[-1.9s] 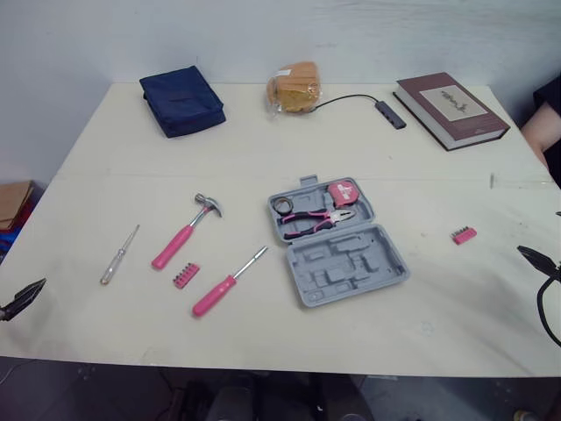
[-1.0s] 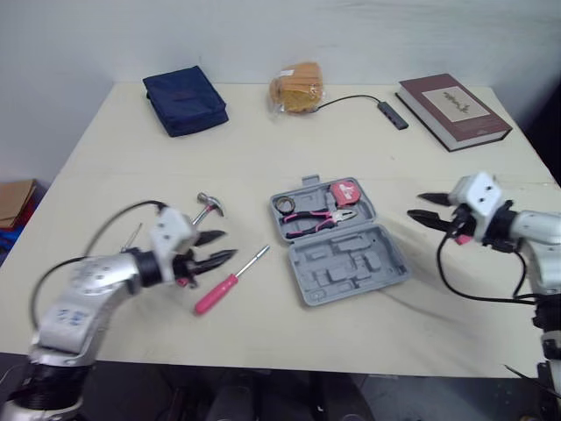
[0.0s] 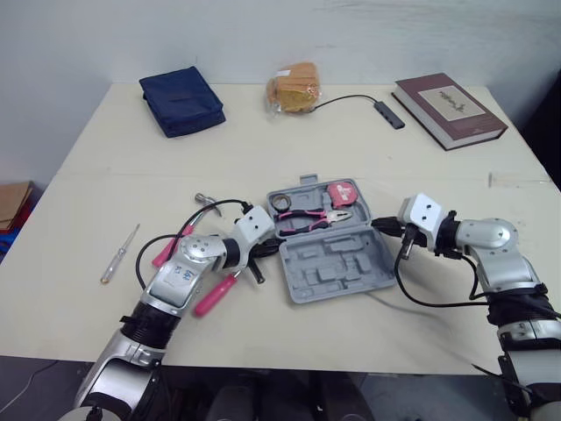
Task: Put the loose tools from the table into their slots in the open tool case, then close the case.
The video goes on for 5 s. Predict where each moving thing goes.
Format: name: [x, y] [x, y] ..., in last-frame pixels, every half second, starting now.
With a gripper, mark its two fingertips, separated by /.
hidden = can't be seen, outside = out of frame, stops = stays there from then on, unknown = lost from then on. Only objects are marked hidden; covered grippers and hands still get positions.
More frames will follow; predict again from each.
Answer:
grey tool case: [331, 240] [329, 259] [326, 274] [323, 289] stops
clear tester screwdriver: [118, 257] [118, 257] [118, 257] [118, 257] [118, 257] [118, 257] [118, 257] [121, 254] [137, 240] [235, 245] [323, 293]
left gripper: [284, 239]/[286, 243] [281, 250]/[282, 254] [272, 263]/[273, 268] [262, 276]/[264, 281] [131, 247]/[139, 262] [8, 267]/[23, 281] [50, 264]/[86, 278] [103, 257]/[134, 266] [130, 244]/[141, 249] [241, 239]/[243, 250] [308, 287]/[310, 294]
right gripper: [372, 221]/[371, 225] [377, 250]/[377, 253] [377, 266]/[377, 269] [377, 282]/[377, 285] [501, 260]/[485, 289] [549, 253]/[527, 286] [481, 215]/[454, 255] [400, 220]/[386, 273] [396, 220]/[382, 272] [408, 224]/[394, 275] [413, 253]/[402, 302]

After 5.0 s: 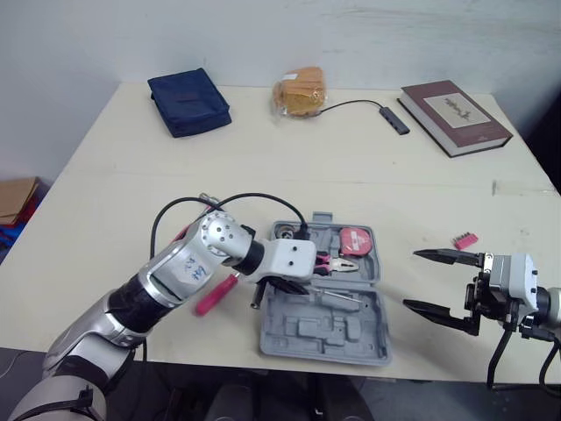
clear tester screwdriver: [323, 293] [321, 292] [318, 290] [316, 289] [314, 290] [312, 290] stops
left gripper: [308, 287]/[310, 294] [305, 286]/[308, 293] [303, 286]/[305, 292] [301, 285]/[303, 291] [300, 287]/[303, 295] [300, 287]/[304, 301] [308, 283]/[311, 301] [319, 280]/[319, 288] [319, 283]/[319, 287] [317, 287]/[316, 291] [288, 228]/[292, 261]
right gripper: [413, 253]/[402, 302] [417, 258]/[405, 307] [420, 263]/[408, 312] [423, 267]/[410, 316] [419, 272]/[407, 321] [418, 273]/[406, 322] [416, 274]/[405, 323] [415, 272]/[404, 319] [416, 269]/[403, 316] [417, 267]/[402, 314] [457, 253]/[434, 297]

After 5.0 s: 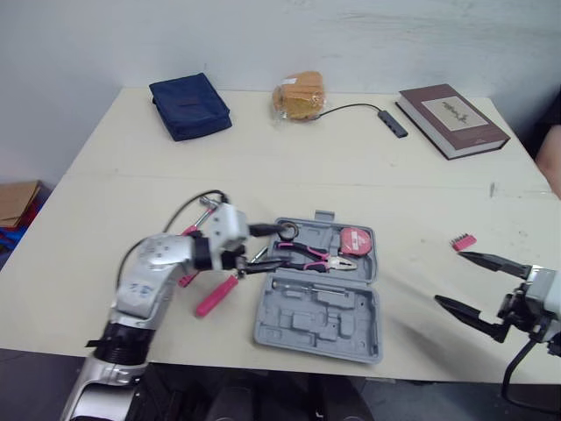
pink-handled hammer: [186, 232] [186, 232] [186, 232] [186, 232] [186, 232] [186, 232] [194, 210] [311, 247] [323, 302] [320, 308] [319, 308]
left gripper: [288, 228]/[292, 261] [75, 240]/[113, 261] [10, 275]/[60, 284] [94, 244]/[133, 262] [148, 226]/[178, 243] [168, 226]/[188, 240] [185, 213]/[195, 222] [296, 242]/[295, 261] [310, 290]/[312, 309] [308, 297]/[310, 314] [312, 293]/[314, 319]
right gripper: [457, 253]/[434, 297] [555, 258]/[517, 298] [559, 268]/[536, 308] [470, 237]/[445, 279] [421, 225]/[397, 270] [409, 227]/[387, 273] [420, 224]/[394, 268] [444, 254]/[425, 301] [459, 274]/[435, 320] [445, 269]/[419, 315] [441, 264]/[414, 310]

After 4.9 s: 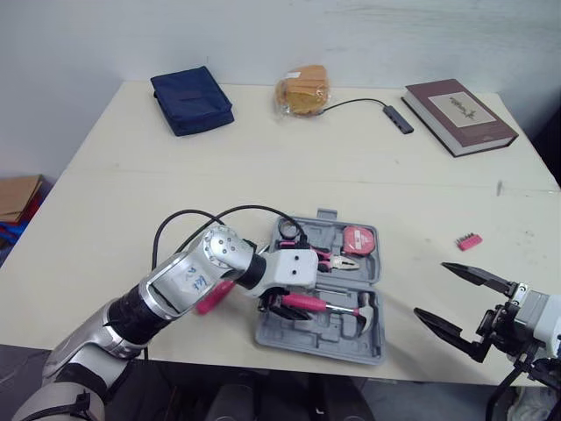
left gripper: [310, 292]/[313, 319] [317, 296]/[319, 316] [324, 301]/[325, 313] [330, 305]/[330, 310] [248, 279]/[259, 292] [166, 253]/[188, 274] [84, 227]/[117, 255] [110, 232]/[140, 261] [135, 237]/[163, 266] [161, 256]/[186, 282] [173, 262]/[197, 284]
right gripper: [441, 263]/[414, 310] [441, 265]/[415, 311] [441, 267]/[417, 313] [442, 269]/[418, 314] [482, 272]/[459, 315] [521, 274]/[499, 316] [559, 276]/[540, 318] [506, 263]/[483, 308] [451, 251]/[425, 298] [410, 255]/[389, 304] [403, 256]/[383, 304]

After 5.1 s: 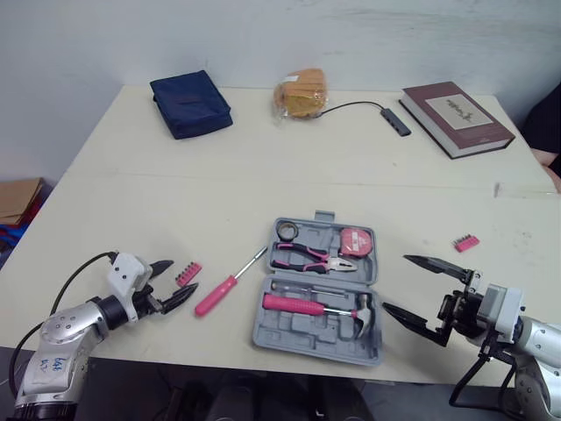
pink bit holder: [186, 275] [191, 275] [228, 295] [265, 314] [280, 317] stops
left gripper: [174, 261]/[199, 283] [190, 271]/[196, 282] [225, 291]/[230, 301] [260, 310]/[263, 321] [274, 312]/[278, 324] [283, 297]/[285, 335] [281, 288]/[281, 307] [285, 301]/[285, 311] [253, 276]/[261, 295] [143, 223]/[169, 252] [104, 224]/[137, 249]
right gripper: [403, 256]/[382, 303] [404, 244]/[380, 289] [403, 265]/[384, 313] [401, 286]/[389, 338] [398, 277]/[385, 327] [393, 270]/[379, 319] [391, 274]/[377, 323] [404, 273]/[386, 320] [468, 269]/[435, 305] [559, 276]/[535, 301] outside

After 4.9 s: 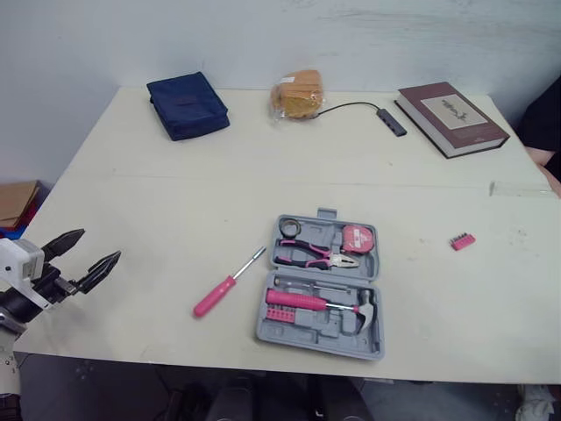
pink bit holder: [464, 239] [464, 239] [464, 239] [463, 239] [461, 240] [456, 242] [441, 263] [429, 282] stops
left gripper: [85, 230]/[121, 251] [178, 203]/[201, 241] [200, 209]/[220, 252] [218, 216]/[236, 263] [221, 222]/[235, 272] [224, 225]/[237, 276] [228, 229]/[240, 280] [232, 233]/[243, 284] [233, 232]/[244, 283] [238, 230]/[248, 282] [244, 232]/[254, 284]
right gripper: outside [519, 232]/[482, 256] [490, 228]/[459, 249] [465, 227]/[441, 243] [457, 233]/[442, 244] [454, 234]/[441, 246] [440, 254]/[428, 267] [432, 273]/[414, 286] [452, 271]/[428, 289] [458, 263]/[443, 297] [432, 258]/[431, 296]

